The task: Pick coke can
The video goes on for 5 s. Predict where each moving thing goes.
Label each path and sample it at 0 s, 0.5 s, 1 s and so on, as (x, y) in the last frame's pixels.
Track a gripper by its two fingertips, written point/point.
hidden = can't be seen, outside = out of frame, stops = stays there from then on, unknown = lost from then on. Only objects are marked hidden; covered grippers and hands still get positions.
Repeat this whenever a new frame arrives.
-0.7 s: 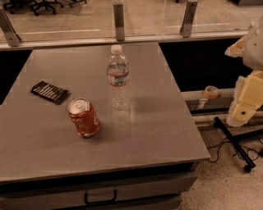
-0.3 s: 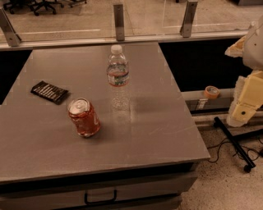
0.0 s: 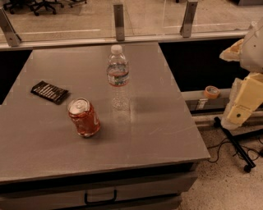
red coke can: (84, 117) (84, 117) (84, 117) (84, 117) (84, 117) (84, 117) (84, 117) (84, 117) (84, 117) (76, 119) (67, 120)
robot gripper: (221, 56)/(225, 125) (201, 77)/(201, 146) (175, 94)/(171, 162) (171, 91)/(166, 160) (162, 96)/(152, 164) (139, 105)/(121, 169) (119, 105)/(93, 168) (102, 102)/(73, 160) (92, 98)/(64, 146) (76, 101)/(59, 131) (66, 100)/(51, 128)

